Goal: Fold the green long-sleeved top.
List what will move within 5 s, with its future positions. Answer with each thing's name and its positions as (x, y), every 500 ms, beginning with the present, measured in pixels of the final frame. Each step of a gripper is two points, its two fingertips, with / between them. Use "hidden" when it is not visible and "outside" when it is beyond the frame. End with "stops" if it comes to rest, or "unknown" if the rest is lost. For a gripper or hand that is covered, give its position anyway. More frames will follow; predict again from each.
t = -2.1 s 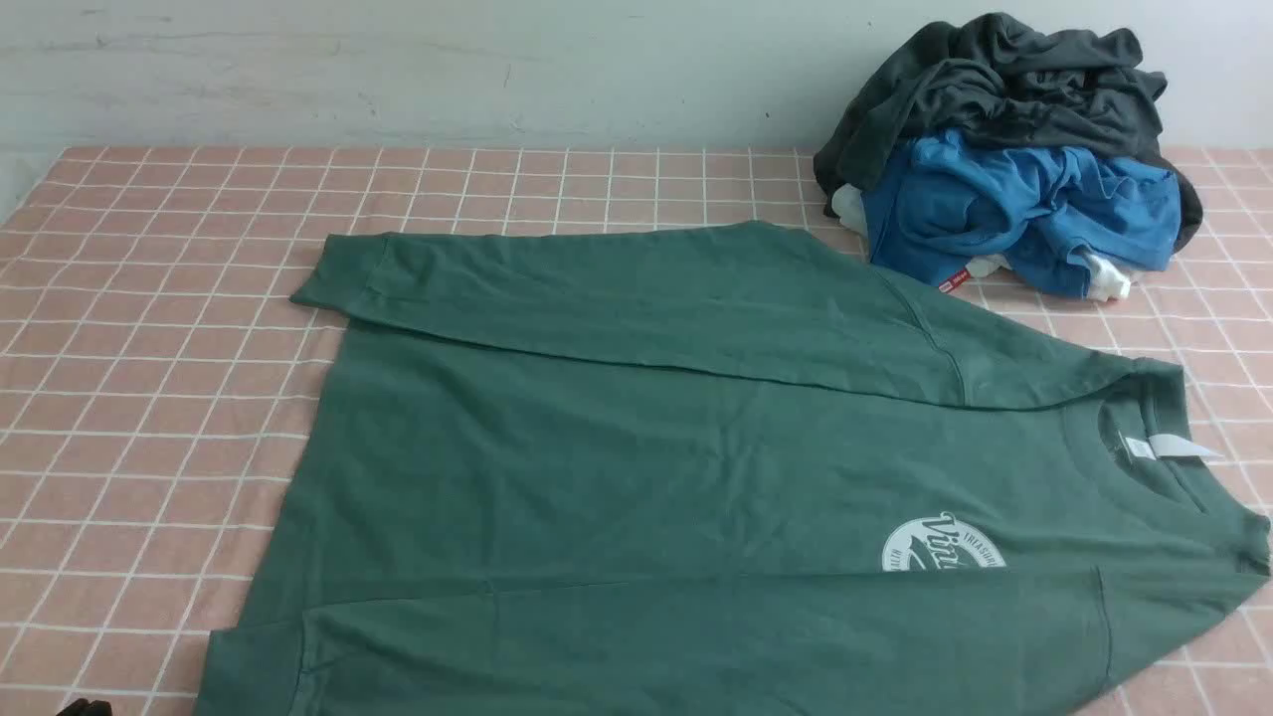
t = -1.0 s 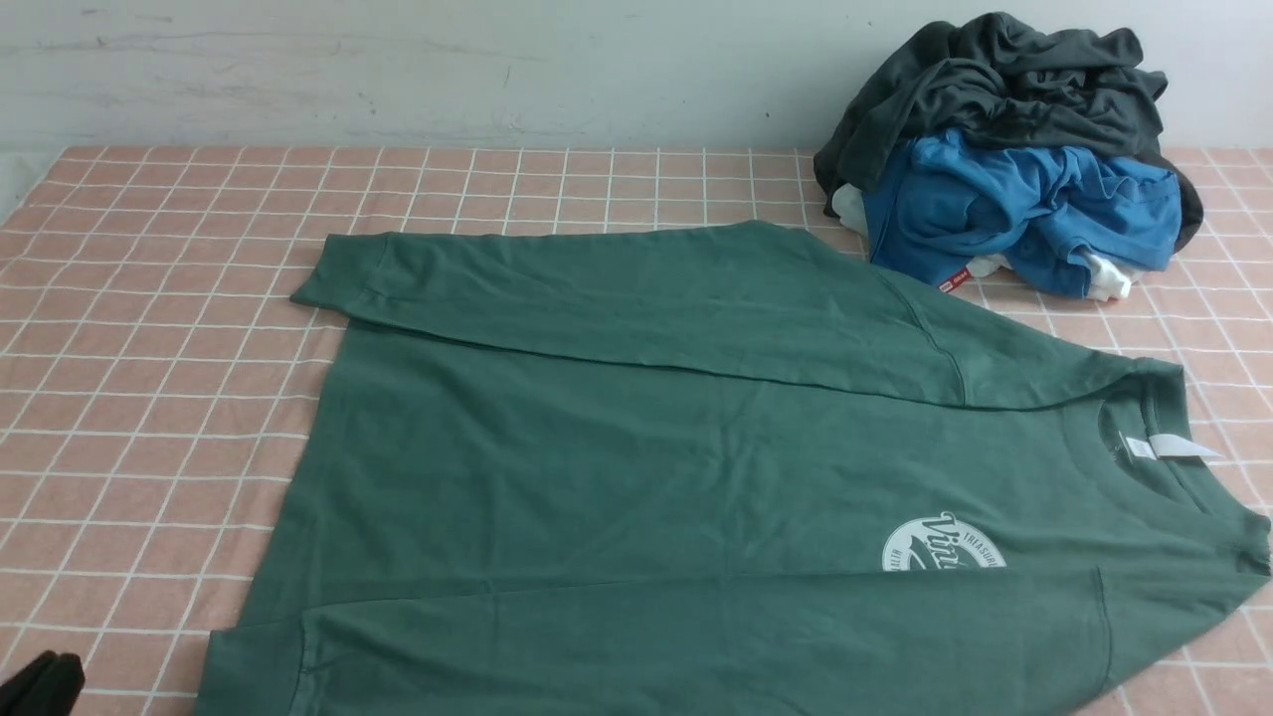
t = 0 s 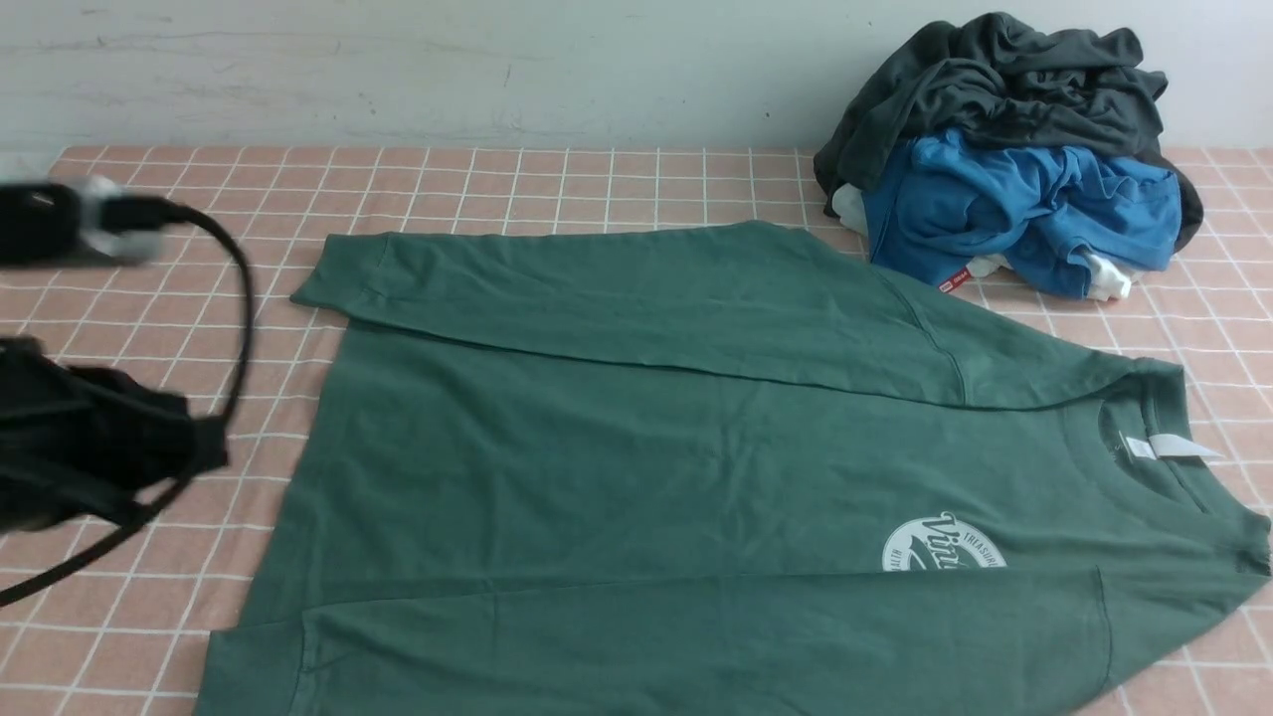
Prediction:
robot's left gripper: (180, 418)/(181, 418) (288, 616)/(339, 614) (307, 596)/(310, 596) (335, 355)/(339, 356) (296, 253)/(363, 259) (304, 300)/(323, 300) (293, 200)/(293, 200) (267, 267)/(322, 270) (304, 301)/(306, 301) (246, 202)/(248, 202) (164, 502)/(201, 507)
robot's right gripper: outside (1213, 688)/(1213, 688) (1181, 620)/(1182, 620) (1178, 615)/(1179, 614) (1177, 613)/(1178, 613) (1176, 603)/(1177, 603) (1181, 600)/(1182, 600) (1195, 596)/(1195, 596) (1198, 595)/(1198, 594) (1218, 572)/(1219, 572) (1221, 566)/(1222, 566)

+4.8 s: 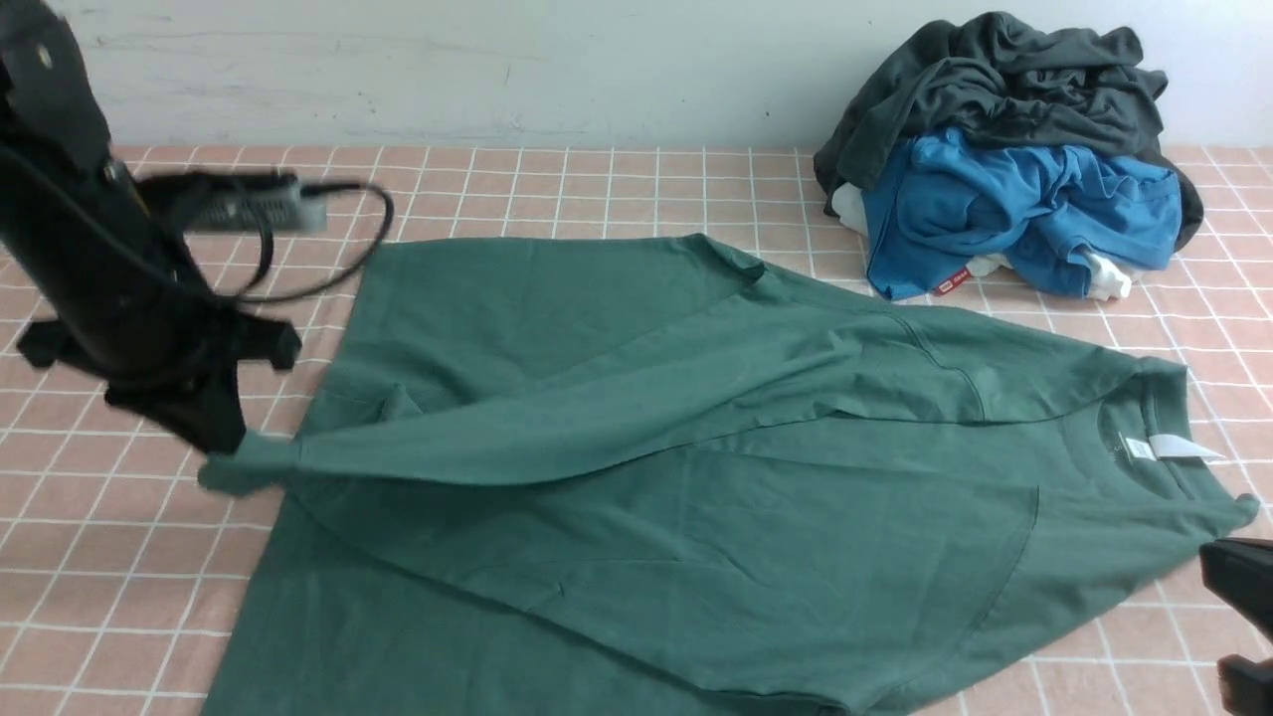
green long-sleeved top: (692, 497) (692, 497) (693, 497) (695, 494) (697, 492) (697, 490) (680, 437) (694, 357) stops
robot's left gripper: (212, 439)/(216, 440) (175, 550)/(243, 583) outside (247, 685)/(247, 686) (226, 680)/(227, 680) (233, 682)/(233, 682) (224, 531)/(224, 531) (319, 233)/(319, 234) (363, 222)/(396, 228) outside (140, 86)/(186, 98)
robot's right gripper: (1228, 564)/(1228, 564) (1216, 587)/(1217, 587) (1218, 610)/(1218, 610) (1198, 620)/(1198, 620) (1092, 694)/(1099, 638) (1070, 644)/(1058, 600) (1097, 531)/(1098, 529) (1034, 301)/(1034, 300) (989, 272)/(1014, 248) (1149, 408)/(1202, 406) (1153, 399)/(1208, 408)

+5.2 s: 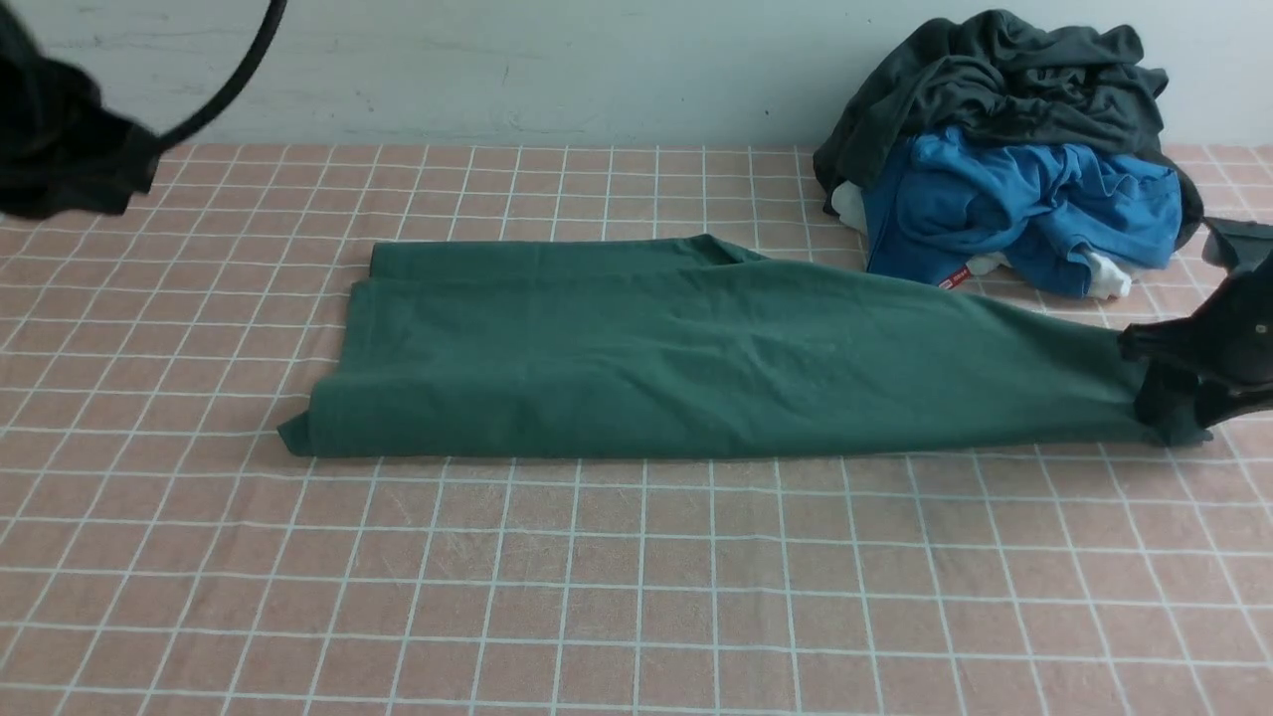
green long-sleeved top: (698, 358) (771, 354) (762, 351) (730, 370) stops
robot's left gripper: (56, 170)/(107, 185) outside/(40, 642) (66, 612)/(114, 620) (52, 604)/(102, 611) outside/(40, 608) (9, 581)/(12, 582) outside outside stops
robot's right gripper: (1149, 419)/(1193, 425) outside (665, 249)/(669, 247) (583, 303)/(628, 279) (595, 365)/(596, 365) (561, 224)/(561, 224) outside (1186, 235)/(1186, 235) (1127, 609)/(1127, 609) outside outside

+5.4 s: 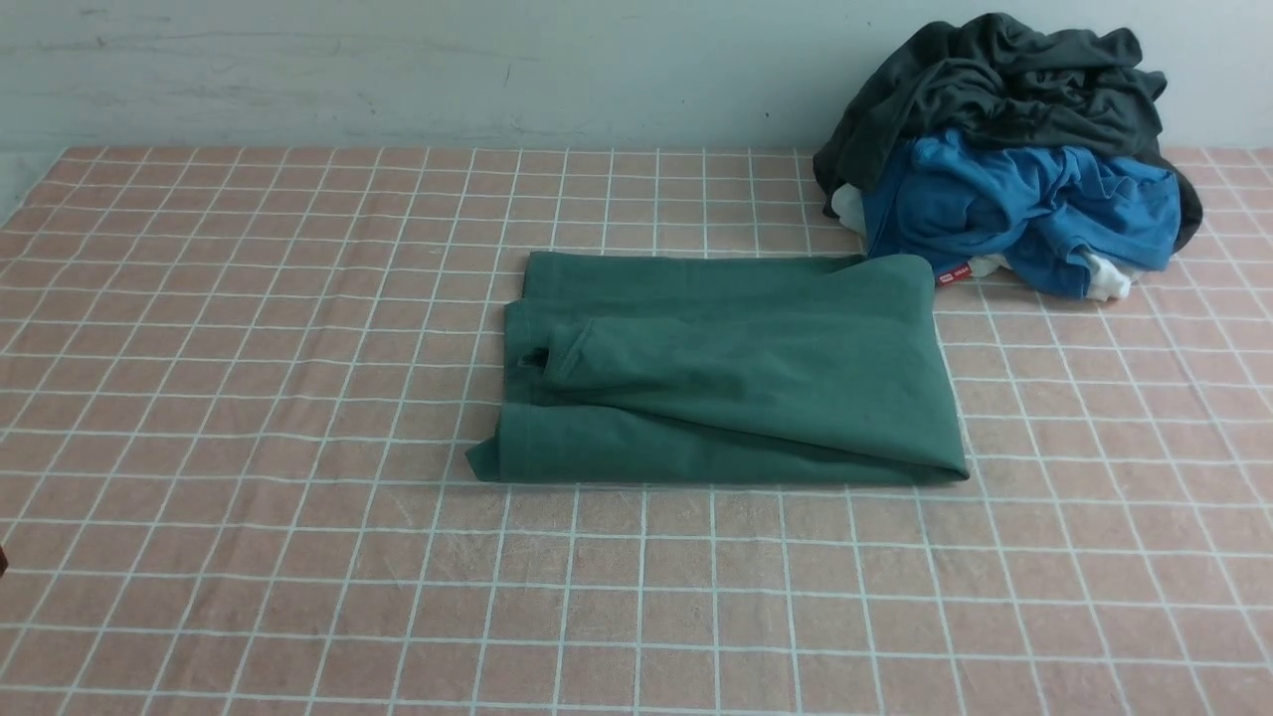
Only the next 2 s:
robot's left gripper: outside (43, 617)/(47, 618) outside stops

